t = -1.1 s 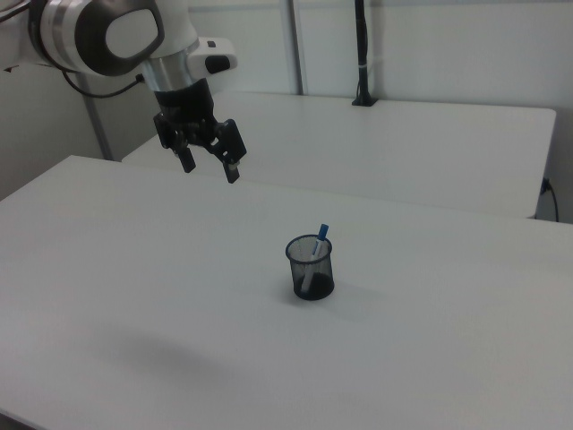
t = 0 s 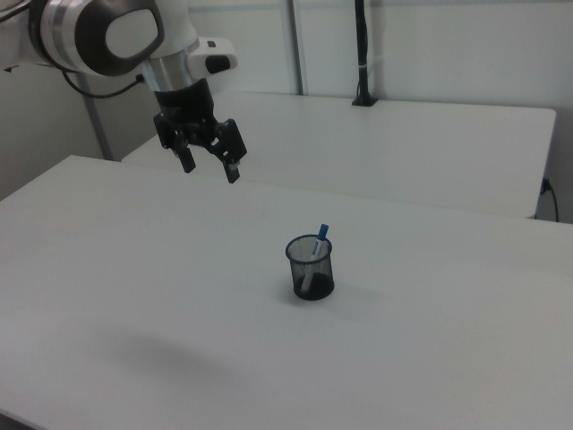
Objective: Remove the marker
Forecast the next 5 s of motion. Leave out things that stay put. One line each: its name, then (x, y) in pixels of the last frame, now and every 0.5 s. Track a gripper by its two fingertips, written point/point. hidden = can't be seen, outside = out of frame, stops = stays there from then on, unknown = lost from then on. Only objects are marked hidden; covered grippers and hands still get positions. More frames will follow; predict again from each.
blue and white marker: (314, 258) (314, 258) (314, 258) (314, 258) (314, 258) (314, 258) (310, 244) (301, 219) (293, 193) (265, 230) (238, 268)
gripper: (234, 179)/(194, 170) (265, 192)/(220, 188) (308, 205)/(273, 192) (332, 220)/(303, 205) (336, 228)/(310, 215) (333, 226)/(321, 221) (329, 226)/(324, 223) (331, 200)/(326, 197) (310, 156)/(304, 154) (261, 207)/(255, 206) (254, 244)/(249, 242)

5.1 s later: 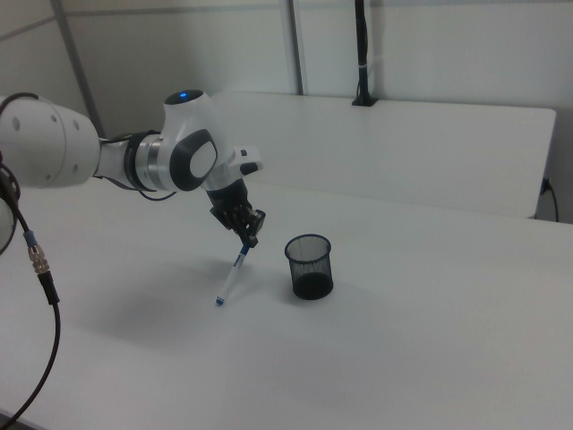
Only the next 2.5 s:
gripper: (255, 245)/(250, 244) (257, 245)/(252, 244) (265, 247)/(242, 241) (261, 211)/(230, 203) (226, 167)/(194, 159) (208, 165)/(175, 154)

